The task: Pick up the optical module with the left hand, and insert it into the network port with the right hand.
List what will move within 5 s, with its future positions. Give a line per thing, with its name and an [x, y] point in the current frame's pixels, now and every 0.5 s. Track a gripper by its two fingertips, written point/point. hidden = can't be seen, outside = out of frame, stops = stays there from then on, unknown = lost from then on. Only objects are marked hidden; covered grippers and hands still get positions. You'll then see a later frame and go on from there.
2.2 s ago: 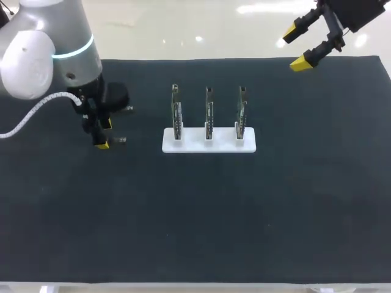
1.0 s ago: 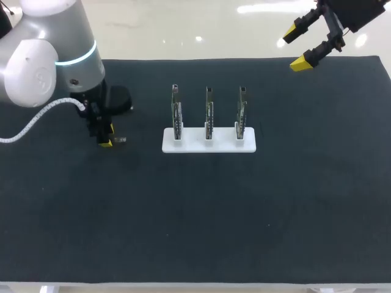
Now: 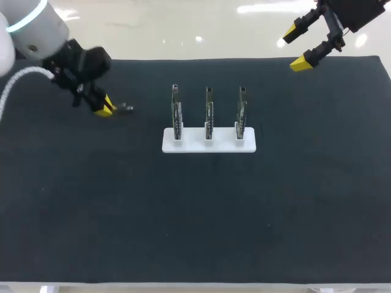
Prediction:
small metal optical module: [115, 109] [106, 75] [90, 52] [90, 53] [115, 47] [143, 47] [170, 54] [182, 60] [191, 65] stops
robot's left gripper: [109, 105]/[107, 116] [102, 74]/[98, 85] [92, 54]/[86, 66] [91, 54]/[86, 66] [114, 46]/[110, 59] [146, 48]/[143, 61] [173, 55]/[170, 67] [192, 65]/[191, 77] stops
robot's right gripper: [293, 68]/[286, 42] [293, 68]/[286, 42] [293, 68]/[286, 42] [293, 68]/[286, 42] [293, 68]/[286, 42] [293, 68]/[286, 42] [293, 68]/[286, 42] [293, 68]/[286, 42] [293, 68]/[286, 42] [289, 68]/[284, 43] [250, 60]/[251, 36]

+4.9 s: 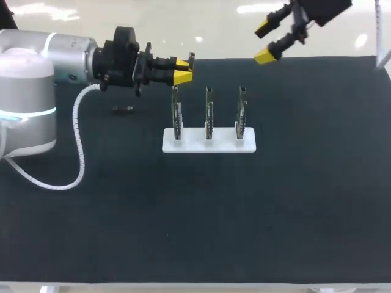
robot's left gripper: [193, 66]/[191, 78] [193, 66]/[191, 78] [193, 66]/[191, 78] [193, 66]/[191, 78] [193, 66]/[191, 78] [193, 66]/[191, 78] [192, 67]/[191, 79] [194, 58]/[189, 87] [169, 58]/[164, 84] [135, 59]/[127, 85] [121, 61]/[109, 86]
robot's right gripper: [260, 60]/[259, 37] [219, 58]/[225, 33] [197, 58]/[203, 34] [185, 67]/[193, 42] [186, 71]/[191, 50] [187, 64]/[190, 52] [187, 60]/[188, 55] [187, 59]/[188, 55] [189, 59]/[190, 55] stops

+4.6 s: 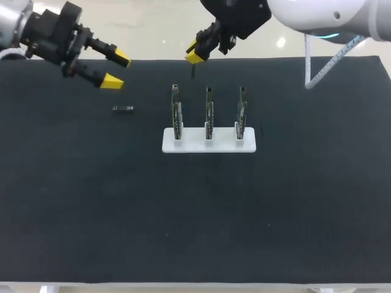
small metal optical module: [194, 66] [198, 63] [200, 62] [201, 64] [204, 69] [207, 74] [208, 75] [209, 75] [209, 77] stops
robot's left gripper: [129, 61]/[120, 87] [122, 61]/[110, 86] stops
robot's right gripper: [190, 59]/[191, 55] [193, 57]/[193, 53] [197, 55]/[197, 50] [202, 57]/[202, 53] [206, 66]/[206, 62] [205, 72]/[205, 68] [206, 69]/[206, 65] [206, 69]/[206, 65] stops

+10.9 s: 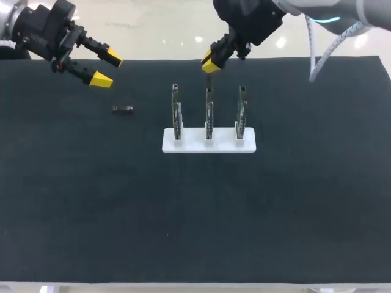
small metal optical module: [209, 76] [209, 77] [209, 78] [210, 79] [211, 80] [210, 92] stops
robot's right gripper: [206, 69]/[206, 65] [207, 70]/[206, 66] [207, 72]/[207, 68] [208, 74]/[208, 70] [209, 74]/[208, 70] [206, 74]/[206, 69] [206, 76]/[205, 62] [206, 78]/[206, 77] [208, 85]/[208, 84] [208, 88]/[208, 88] [213, 75]/[213, 74]

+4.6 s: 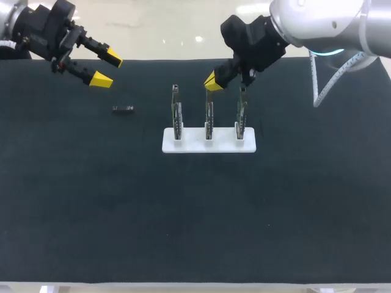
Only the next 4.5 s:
robot's left gripper: [122, 61]/[110, 86] [122, 61]/[110, 86] [122, 61]/[110, 86] [122, 61]/[110, 86] [122, 61]/[110, 86] [108, 66]/[98, 90] [97, 77]/[90, 100] [99, 86]/[92, 108] [109, 91]/[103, 112] [113, 95]/[107, 115]
robot's right gripper: [208, 88]/[208, 87] [217, 71]/[217, 71] [254, 62]/[254, 62] [271, 60]/[270, 55] [272, 69]/[268, 46] stops

